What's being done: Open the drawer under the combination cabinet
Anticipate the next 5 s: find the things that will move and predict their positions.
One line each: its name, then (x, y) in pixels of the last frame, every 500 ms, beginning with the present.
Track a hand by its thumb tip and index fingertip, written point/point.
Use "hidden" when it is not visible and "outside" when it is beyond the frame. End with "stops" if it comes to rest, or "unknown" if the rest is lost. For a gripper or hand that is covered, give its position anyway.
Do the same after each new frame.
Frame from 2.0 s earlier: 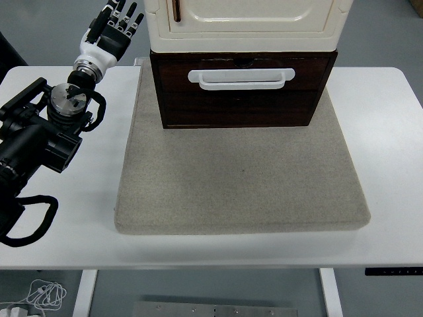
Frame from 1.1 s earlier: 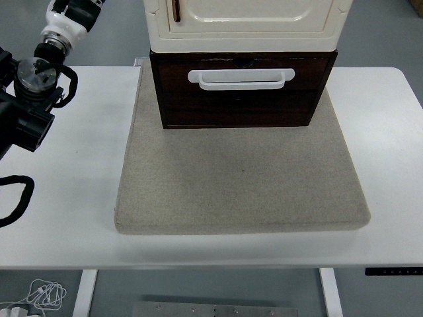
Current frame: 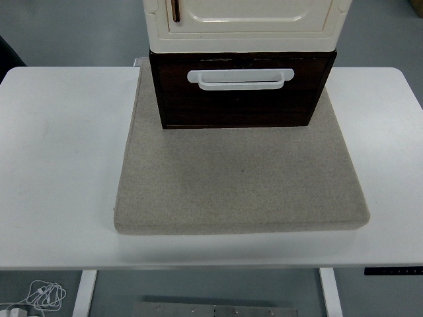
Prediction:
left robot hand: outside outside outside (218, 87)/(258, 33) (216, 106)/(253, 61) (216, 109)/(251, 66) (220, 109)/(251, 67) (226, 114)/(254, 73) (232, 116)/(259, 75) (235, 117)/(261, 77) (236, 119)/(262, 80)

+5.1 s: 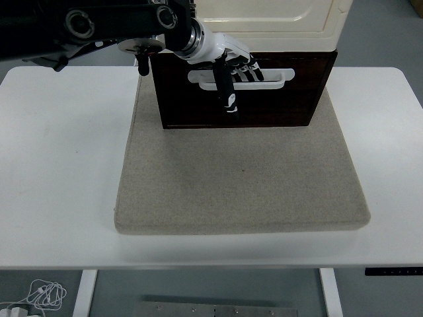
dark wooden drawer with white handle: (242, 75) (242, 75) (243, 77) (244, 81) (245, 85) (246, 87) stops
left robot hand: (236, 120)/(262, 80) (236, 120)/(263, 81) (236, 124)/(265, 86) (237, 129)/(269, 93) (240, 134)/(274, 99) (242, 138)/(278, 103) (244, 141)/(282, 106) (248, 142)/(289, 108) (254, 134)/(295, 98) (262, 115)/(304, 74) outside

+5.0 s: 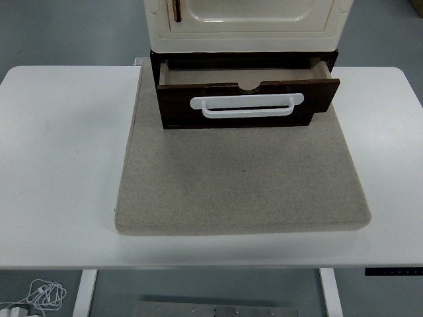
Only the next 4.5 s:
robot's left hand: outside outside outside outside outside outside outside outside outside (92, 3)

